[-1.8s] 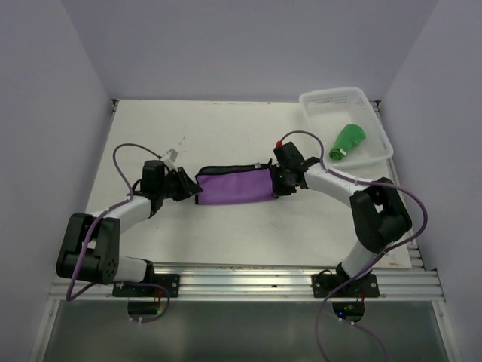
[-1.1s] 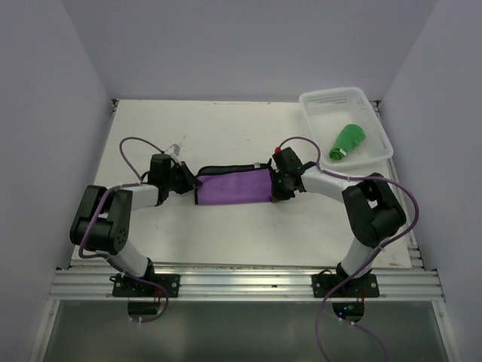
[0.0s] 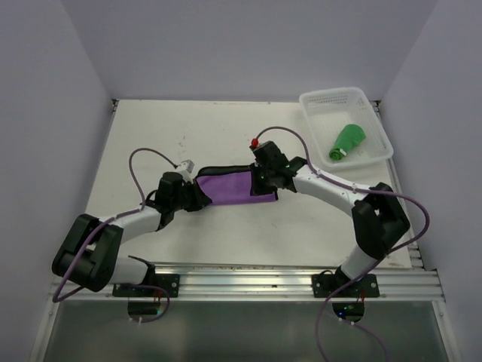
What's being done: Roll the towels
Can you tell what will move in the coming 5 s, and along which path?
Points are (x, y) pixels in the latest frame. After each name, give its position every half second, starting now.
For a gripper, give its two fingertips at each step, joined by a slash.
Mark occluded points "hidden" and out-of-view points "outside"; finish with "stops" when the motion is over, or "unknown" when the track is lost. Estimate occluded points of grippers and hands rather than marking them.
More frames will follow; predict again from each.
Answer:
robot's left gripper: (210, 200)/(211, 200) (207, 205)/(207, 205) (208, 202)/(208, 202) (205, 202)/(205, 202) (207, 198)/(207, 198) (204, 198)/(204, 198) (202, 198)/(202, 198) (201, 199)/(201, 199) (201, 203)/(201, 203) (194, 194)/(204, 192) (188, 190)/(200, 187)
robot's right gripper: (252, 194)/(252, 194) (228, 199)/(228, 199) (224, 202)/(224, 202) (224, 201)/(224, 201) (223, 202)/(223, 202) (225, 202)/(226, 202) (234, 197)/(238, 197) (247, 204)/(249, 204) (261, 188)/(268, 188) (272, 193)/(282, 194) (272, 191)/(276, 192)

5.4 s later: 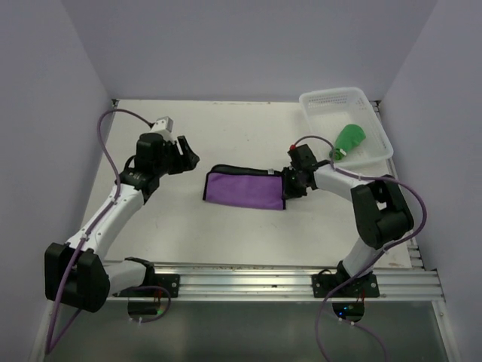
purple towel with black trim: (245, 188) (252, 190) (248, 191) (243, 188) (241, 185) (240, 184) stops
robot's left gripper: (182, 161)/(198, 158) (186, 167)/(201, 165) (202, 182)/(210, 181) (209, 186)/(216, 184) (208, 189)/(215, 188) (211, 189)/(218, 188) (212, 189)/(219, 188) (211, 192)/(218, 191) (208, 197)/(216, 196) (206, 192)/(211, 191) (224, 182)/(224, 182)
robot's right gripper: (284, 197)/(284, 197) (298, 185)/(298, 185) (272, 189)/(272, 189) (260, 182)/(260, 182) (251, 178)/(251, 178) (236, 174)/(236, 174) (225, 177)/(225, 177) (220, 180)/(220, 180) (213, 176)/(222, 175) (234, 170)/(236, 170) (254, 167)/(254, 167)

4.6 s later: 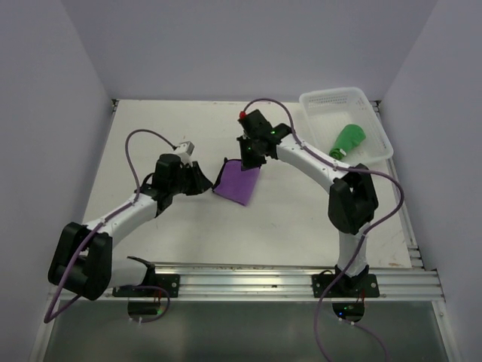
purple towel with black trim: (237, 182) (237, 182) (237, 182) (236, 182) (233, 184) (228, 189) (227, 199) (226, 206) stops
robot's left gripper: (209, 184)/(212, 184) (225, 184)/(225, 184) (217, 191)/(217, 191) (217, 192)/(217, 192) (216, 195)/(216, 195) (216, 207)/(216, 207) (217, 219)/(217, 219) (217, 228)/(217, 228) (212, 235)/(212, 235) (213, 191)/(237, 193) (222, 175)/(243, 178)
robot's right gripper: (243, 168)/(244, 168) (253, 168)/(253, 168) (253, 177)/(254, 177) (249, 170)/(250, 170) (248, 202)/(248, 202) (248, 202)/(248, 202) (235, 174)/(236, 174) (235, 189)/(236, 189) (235, 186)/(241, 184) (254, 205)/(263, 205) (246, 211)/(254, 213)

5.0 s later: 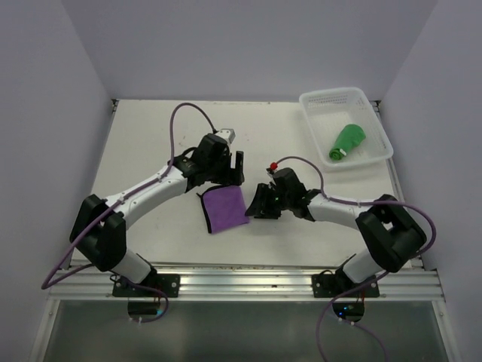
purple towel with black trim: (224, 207) (224, 207) (223, 207) (221, 207) (220, 207) (219, 206) (218, 205) (219, 204) (225, 208) (231, 213) (234, 213)
robot's left gripper: (222, 176)/(243, 179) (225, 181)/(244, 184) (227, 185)/(244, 187) (233, 184)/(248, 186) (232, 191)/(241, 193) (232, 188)/(241, 190) (231, 187)/(240, 189) (232, 188)/(236, 189) (238, 190)/(239, 190) (250, 192)/(251, 192) (248, 194)/(248, 194)
robot's right gripper: (246, 213)/(254, 215) (244, 217)/(250, 218) (245, 220)/(246, 220) (241, 220)/(241, 220) (241, 219)/(241, 219) (240, 218)/(240, 218) (238, 218)/(238, 218) (238, 219)/(238, 219) (250, 220)/(250, 220) (260, 222)/(260, 222) (258, 228)/(258, 228)

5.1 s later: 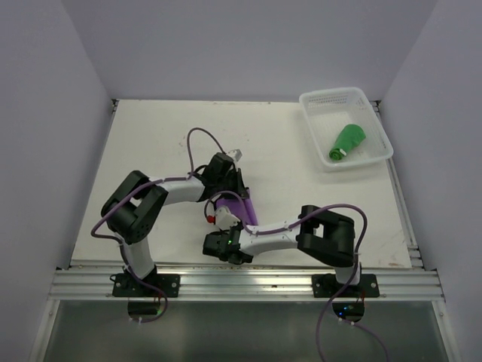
purple towel with black trim: (235, 213) (234, 215) (234, 216) (232, 217) (231, 217) (230, 217) (229, 218) (228, 218) (231, 222) stops
robot's left gripper: (247, 195)/(247, 195) (244, 197)/(244, 197) (242, 196)/(242, 196) (239, 197)/(239, 197) (239, 197)/(239, 197) (238, 197)/(238, 197) (236, 198)/(237, 198) (235, 198)/(235, 198) (230, 197)/(236, 196) (229, 192)/(236, 190) (236, 194)/(243, 193)
robot's right gripper: (257, 229)/(257, 229) (251, 233)/(253, 231) (257, 217)/(263, 215) (260, 221)/(267, 222) (250, 217)/(257, 219) (247, 221)/(253, 223) (242, 227)/(248, 227) (243, 226)/(244, 226) (254, 224)/(254, 224) stops

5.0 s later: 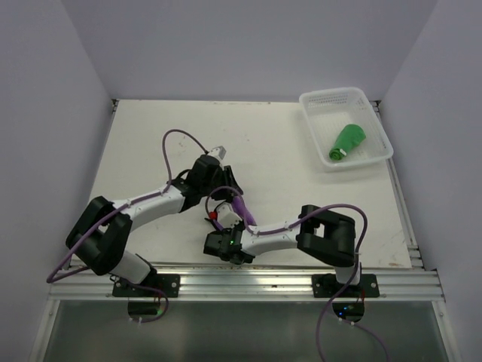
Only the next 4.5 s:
robot's left gripper: (235, 193)/(242, 192) (241, 205)/(247, 204) (241, 207)/(246, 207) (240, 209)/(244, 208) (239, 209)/(243, 209) (239, 209)/(243, 209) (238, 209)/(243, 209) (239, 208)/(244, 207) (234, 206)/(239, 205) (230, 205)/(236, 204)
robot's right gripper: (254, 226)/(254, 226) (254, 227)/(255, 227) (252, 232)/(253, 230) (247, 228)/(254, 224) (253, 227)/(262, 227) (249, 232)/(256, 233) (252, 234)/(253, 234) (253, 233)/(253, 233) (253, 235)/(253, 235) (243, 242)/(243, 242)

